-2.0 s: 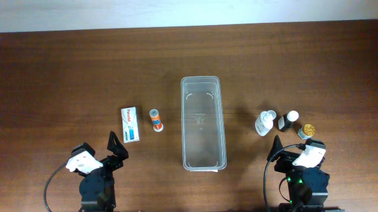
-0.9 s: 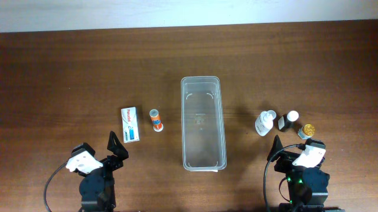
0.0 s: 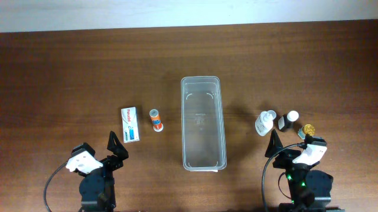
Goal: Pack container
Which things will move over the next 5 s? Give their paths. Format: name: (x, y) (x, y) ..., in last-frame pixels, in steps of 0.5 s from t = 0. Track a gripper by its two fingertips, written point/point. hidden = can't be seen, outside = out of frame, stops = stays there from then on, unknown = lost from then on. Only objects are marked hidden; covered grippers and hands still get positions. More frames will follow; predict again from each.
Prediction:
white plastic bottle: (265, 122) (265, 122) (265, 122) (265, 122) (265, 122) (259, 119) (231, 104) (206, 100) (195, 101) (191, 99) (189, 97)
robot's right gripper: (275, 131)/(303, 135) (280, 115)/(313, 118) (265, 95)/(294, 99) (260, 108)/(276, 110) (261, 117)/(274, 118) (265, 115)/(270, 116) (250, 97)/(255, 97) (205, 89)/(209, 90) (192, 88)/(196, 88) (190, 86)/(194, 86) (188, 84)/(198, 86)

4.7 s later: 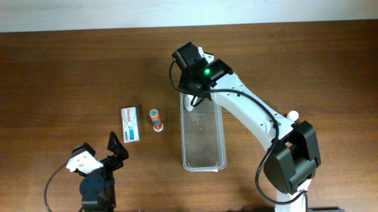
robot's right gripper: (191, 85)/(195, 86) (187, 84)/(199, 87) (229, 69)/(253, 76) (294, 89)/(319, 100) (280, 108)/(299, 115) (281, 112)/(298, 119) (285, 113)/(296, 117) (284, 118)/(292, 121) (284, 119)/(292, 122) (287, 117)/(292, 119) (286, 109)/(290, 111)

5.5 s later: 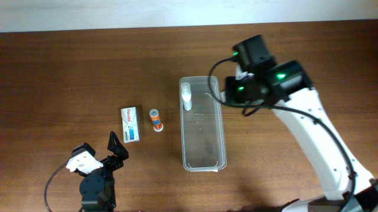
dark bottle with white cap: (229, 94) (207, 99) (201, 100) stops
robot's right gripper: (229, 93)/(233, 93) (207, 97)/(210, 97) (200, 97)/(204, 97) (198, 97)/(205, 97) (198, 96)/(208, 96) (223, 91)/(241, 92) (297, 93)/(322, 107) (293, 116)/(315, 127) (292, 120)/(312, 131) (296, 125)/(312, 135) (296, 127)/(308, 134)

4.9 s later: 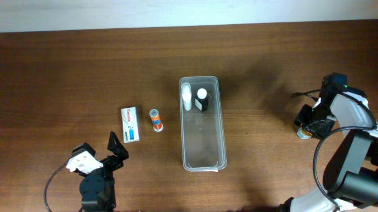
small jar with gold lid: (305, 131) (305, 130) (304, 130) (299, 124) (297, 119) hidden hidden hidden hidden hidden hidden
robot's right gripper: (296, 127)/(308, 135) (296, 125)/(309, 133) (299, 127)/(308, 132) (299, 131)/(305, 134) (274, 101)/(282, 103) (206, 108)/(213, 106) (195, 116)/(202, 114) (192, 116)/(199, 115) (192, 115)/(199, 113) (196, 117)/(202, 116) (202, 123)/(209, 121)

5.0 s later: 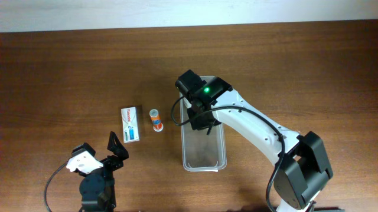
robot's left gripper: (87, 147)/(112, 134) (87, 147)/(112, 134) (87, 147)/(112, 134) (87, 147)/(112, 134) (87, 147)/(112, 134) (87, 147)/(112, 134) (87, 147)/(112, 134) (88, 142)/(113, 131) (77, 129)/(109, 118) (102, 103)/(133, 98) (122, 104)/(151, 104)
robot's right gripper: (202, 124)/(209, 122) (197, 132)/(204, 130) (197, 130)/(203, 129) (200, 124)/(212, 123) (202, 124)/(213, 122) (212, 90)/(241, 89) (294, 77)/(324, 95) (291, 79)/(321, 97) stops

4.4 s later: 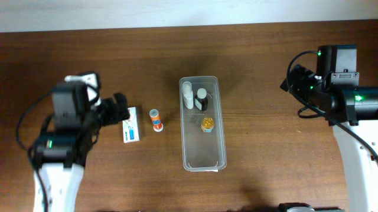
orange tube: (156, 120) (156, 120) (156, 120) (155, 120) (155, 121) (159, 122) (159, 122) (158, 122) (162, 117) (184, 99) (191, 112)
robot's left gripper: (92, 106)/(124, 99) (118, 104)/(147, 103) (137, 108)/(160, 110) (143, 111)/(157, 112) (150, 111)/(156, 112) (152, 112)/(162, 113) (150, 114)/(161, 115) (153, 117)/(157, 118) (152, 107)/(158, 107) (183, 93)/(190, 95) (188, 102)/(195, 105)

